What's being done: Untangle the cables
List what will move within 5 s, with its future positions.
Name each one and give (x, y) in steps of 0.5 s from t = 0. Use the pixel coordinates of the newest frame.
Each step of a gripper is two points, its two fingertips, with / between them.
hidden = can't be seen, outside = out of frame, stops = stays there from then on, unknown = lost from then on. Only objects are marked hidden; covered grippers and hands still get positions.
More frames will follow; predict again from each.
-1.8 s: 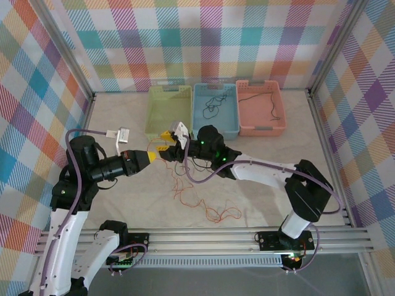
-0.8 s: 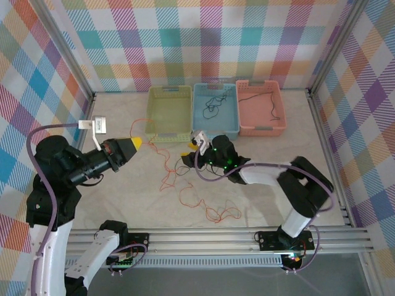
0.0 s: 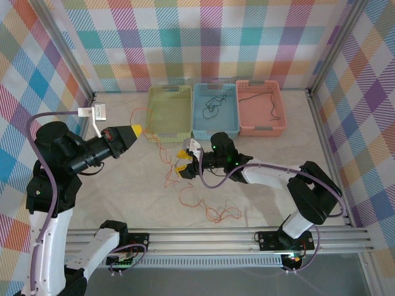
orange cable: (157, 147) (155, 146) (152, 144) (157, 143) (158, 143) (142, 157) (149, 151) (147, 126) (148, 92) (149, 83) (158, 75)
robot's left gripper: (141, 126)/(141, 126) (141, 127)/(141, 127) (141, 127)/(141, 127) (136, 134)/(136, 134) (134, 137)/(134, 137) (128, 138)/(128, 138) (132, 133)/(132, 133) (136, 95)/(136, 95) (132, 64)/(132, 64) (138, 55)/(138, 55) (144, 40)/(145, 40)
robot's right gripper: (175, 170)/(177, 157) (166, 171)/(167, 161) (160, 165)/(161, 162) (199, 145)/(199, 145) (211, 140)/(213, 140) (219, 136)/(223, 136) (216, 138)/(221, 138) (216, 147)/(221, 145) (211, 149)/(217, 145) stops

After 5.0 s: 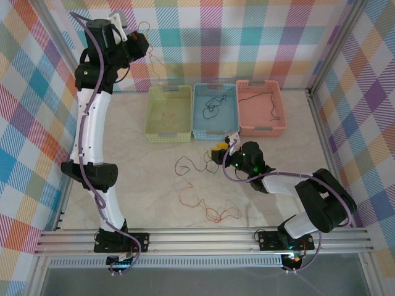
orange cable: (158, 75) (162, 84) (167, 111) (169, 114) (172, 117) (174, 120) stops
robot's left gripper: (144, 39)/(144, 39) (152, 54)/(152, 54) (162, 100)/(163, 100) (165, 108)/(165, 108) (161, 107)/(170, 102) (152, 109)/(162, 103) (154, 163)/(164, 157) (179, 163)/(189, 158) (187, 161)/(194, 157) (190, 156)/(191, 156) (182, 145)/(182, 145)

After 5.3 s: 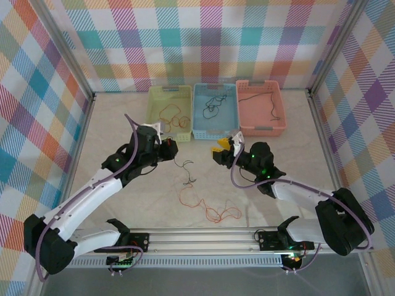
black cable: (182, 164) (178, 159) (178, 158) (178, 158) (179, 158) (180, 158) (181, 157) (180, 147) (180, 150) (193, 130) (207, 105)
robot's left gripper: (176, 146)/(177, 146) (174, 141)/(174, 141) (173, 140)/(174, 140) (175, 140)/(175, 140) (175, 138)/(175, 138) (176, 138)/(176, 138) (178, 139)/(178, 139) (177, 132)/(177, 132) (174, 122)/(174, 122) (189, 108)/(189, 108) (208, 75)/(208, 75)
robot's right gripper: (211, 148)/(217, 142) (206, 150)/(211, 142) (194, 159)/(198, 149) (187, 165)/(190, 155) (186, 166)/(190, 158) (186, 166)/(191, 157) (179, 162)/(180, 155) (186, 158)/(187, 156) (195, 154)/(196, 151) (210, 146)/(219, 140) (231, 148)/(240, 146)

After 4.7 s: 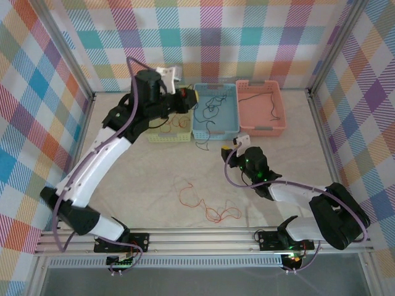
black cable: (199, 120) (213, 96) (213, 101) (214, 107) (214, 112) stops
orange cable: (209, 207) (209, 207) (209, 207) (209, 207) (209, 207) (209, 207) (209, 207) (211, 207) (212, 208) (212, 206) (204, 191)
robot's left gripper: (197, 95)/(198, 95) (211, 64)/(212, 64) (214, 90)/(214, 90) (208, 98)/(218, 96) (202, 102)/(214, 100) (172, 159)/(183, 158) (175, 182)/(186, 180) (180, 189)/(191, 188) (187, 191)/(190, 191) (189, 188)/(189, 188) (184, 163)/(184, 163)
robot's right gripper: (223, 147)/(233, 143) (232, 147)/(241, 146) (231, 148)/(240, 146) (230, 148)/(239, 147) (229, 149)/(238, 147) (227, 149)/(237, 147) (227, 149)/(236, 147) (226, 149)/(236, 147) (226, 150)/(236, 147) (226, 150)/(236, 147) (221, 149)/(230, 145)

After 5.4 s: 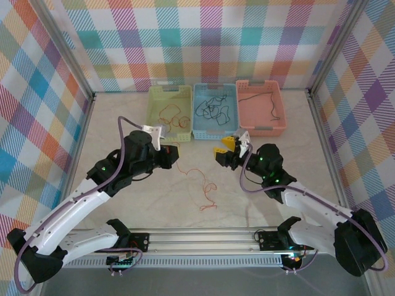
orange cable: (199, 179) (195, 172) (194, 168) (194, 167) (193, 164) (189, 158) (188, 152) (193, 143) (196, 144) (200, 160) (204, 163)
robot's left gripper: (178, 149)/(178, 149) (181, 126)/(181, 126) (188, 123)/(188, 123) (190, 119)/(190, 119) (190, 115)/(190, 115) (192, 104)/(192, 104) (187, 94)/(187, 94) (183, 90)/(183, 90) (171, 102)/(171, 102) (175, 150)/(176, 150) (189, 157)/(189, 157)
robot's right gripper: (214, 148)/(221, 141) (203, 157)/(207, 144) (183, 160)/(184, 144) (180, 154)/(182, 144) (182, 158)/(184, 149) (185, 163)/(186, 156) (186, 167)/(187, 162) (193, 161)/(194, 159) (206, 151)/(207, 150) (208, 148)/(210, 147) (204, 150)/(205, 149)

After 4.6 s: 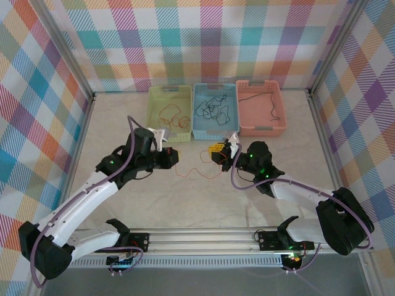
orange cable: (201, 163) (204, 163) (202, 163) (199, 161) (199, 158) (200, 156) (194, 161) (199, 159) (197, 158) (187, 164) (168, 151)
robot's left gripper: (179, 155)/(179, 155) (189, 158)/(189, 158) (185, 160)/(186, 160) (184, 160)/(184, 160) (184, 157)/(184, 157) (187, 157)/(187, 157) (187, 155)/(190, 159) (187, 153)/(195, 163) (197, 157)/(204, 166) (194, 159)/(195, 159) (167, 140)/(167, 141)
robot's right gripper: (208, 150)/(209, 148) (203, 150)/(204, 148) (197, 149)/(198, 148) (193, 144)/(194, 143) (192, 142)/(193, 141) (191, 143)/(192, 142) (187, 140)/(188, 139) (185, 141)/(186, 140) (185, 139)/(185, 138) (186, 145)/(191, 140) (200, 167)/(206, 155)

